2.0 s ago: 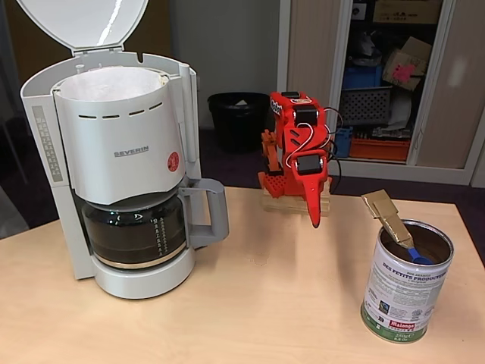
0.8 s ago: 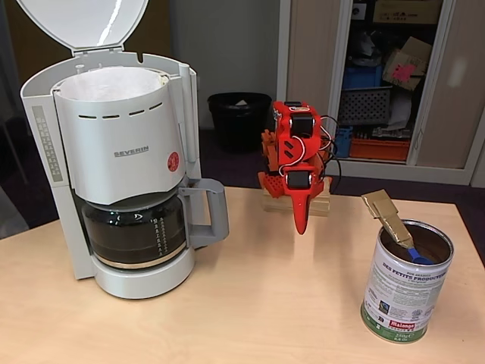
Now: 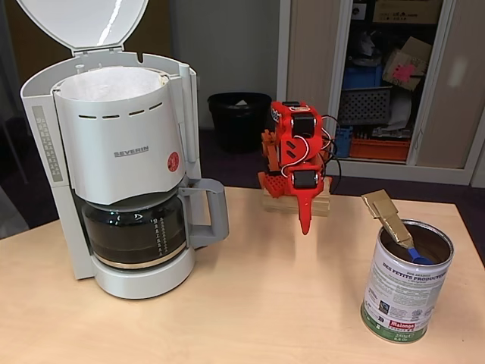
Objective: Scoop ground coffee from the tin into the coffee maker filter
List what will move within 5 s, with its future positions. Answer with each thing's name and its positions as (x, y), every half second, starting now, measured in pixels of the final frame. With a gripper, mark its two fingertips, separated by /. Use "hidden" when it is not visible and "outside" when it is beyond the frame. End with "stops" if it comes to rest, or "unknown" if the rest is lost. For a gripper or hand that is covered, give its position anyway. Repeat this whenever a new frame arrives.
gripper: (304, 233)/(304, 233) (322, 230)/(322, 230) (357, 206)/(361, 199) (367, 188)/(374, 178) (359, 193)/(365, 184) (362, 205)/(369, 198) (369, 209)/(376, 203) (375, 209)/(383, 203) (383, 215)/(390, 209) (386, 214)/(393, 209) (389, 217)/(394, 213)

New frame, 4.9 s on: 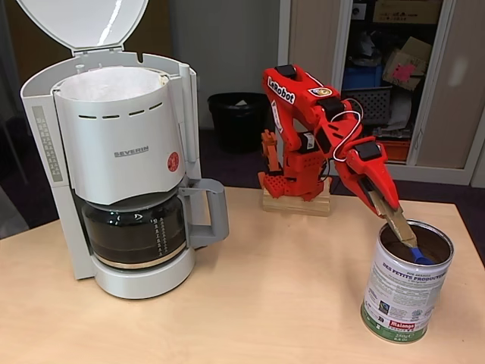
blue scoop with taped handle: (402, 230) (402, 230) (407, 227) (402, 228) (401, 227) (401, 226) (404, 226) (410, 226) (415, 223) (423, 224) (418, 224)
gripper: (389, 216)/(394, 211) (389, 218)/(391, 217) (395, 215)/(396, 214) (386, 216)/(388, 215) (386, 210)/(388, 209) (389, 202)/(391, 202) (392, 210)/(394, 210) (400, 209)/(402, 209) (405, 205)/(407, 205) (416, 205)/(419, 205) (413, 209)/(415, 209)

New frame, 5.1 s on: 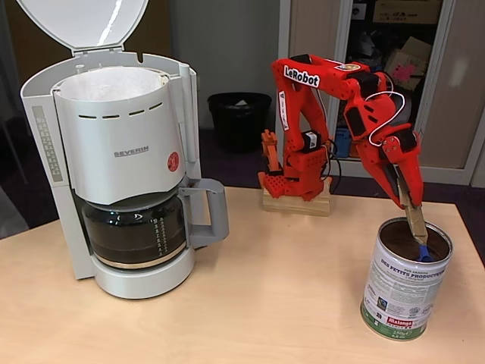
blue scoop with taped handle: (417, 224) (396, 217) (394, 214) (402, 209) (402, 198) (403, 177) (405, 171) (406, 162) (404, 161) (408, 127) (375, 93)
white and green coffee tin: (405, 278) (399, 271) stops
gripper: (409, 209)/(411, 208) (387, 201)/(388, 200) (386, 198)/(387, 197) (394, 192)/(396, 191) (393, 182)/(394, 181) (389, 163)/(390, 162) (395, 153)/(396, 151) (396, 145)/(397, 143) (392, 146)/(393, 145) (398, 116)/(398, 114) (373, 78)/(373, 75)

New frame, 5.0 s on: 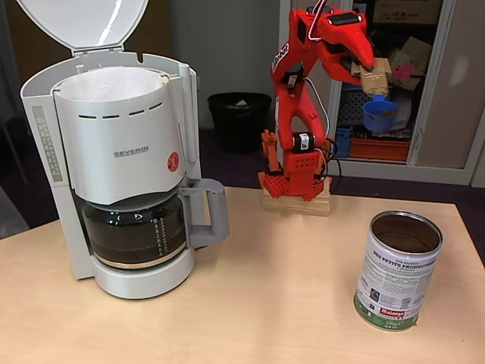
blue scoop with taped handle: (375, 93) (326, 60) (299, 52) (247, 50) (174, 64) (184, 31) (154, 24) (149, 28) (150, 28) (154, 35) (161, 35)
gripper: (373, 78)/(373, 75) (323, 42)/(323, 39) (308, 54)/(307, 52) (255, 55)/(255, 52) (200, 55)/(200, 52) (211, 23)/(210, 21) (183, 17)/(182, 14) (175, 23)/(174, 21) (177, 20)/(175, 18) (180, 24)/(179, 22) (187, 25)/(185, 24)

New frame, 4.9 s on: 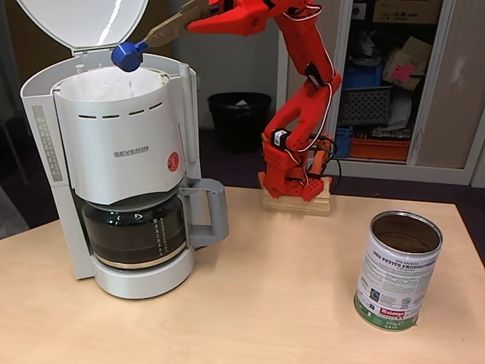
blue scoop with taped handle: (161, 35) (158, 33) (156, 32) (154, 30) (150, 25) (150, 8) (155, 1) hidden (300, 12) (368, 70) (394, 114)
gripper: (188, 22)/(186, 21) (180, 22)/(179, 21) (181, 13)/(180, 13) (180, 12)/(179, 13) (178, 15)/(177, 16) outside outside outside (316, 22)/(315, 20) (367, 69)/(367, 67) (383, 111)/(385, 109)

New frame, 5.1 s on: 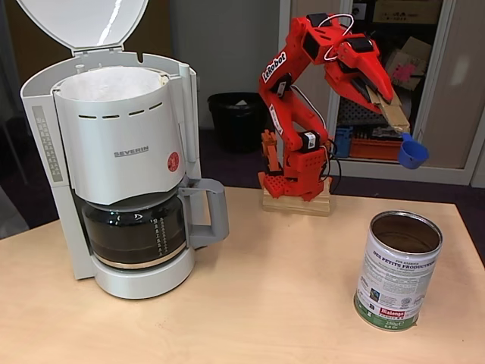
blue scoop with taped handle: (397, 122) (416, 161) (411, 181) (399, 199) (406, 211) (415, 221) (413, 220) (408, 221) stops
gripper: (388, 116)/(389, 115) (405, 143)/(407, 142) (402, 164)/(404, 163) (392, 181)/(393, 180) (401, 194)/(402, 194) (409, 206)/(410, 206) (407, 206)/(408, 206) (398, 208)/(403, 209) (397, 208)/(402, 209) (378, 210)/(382, 210) (340, 208)/(340, 208)

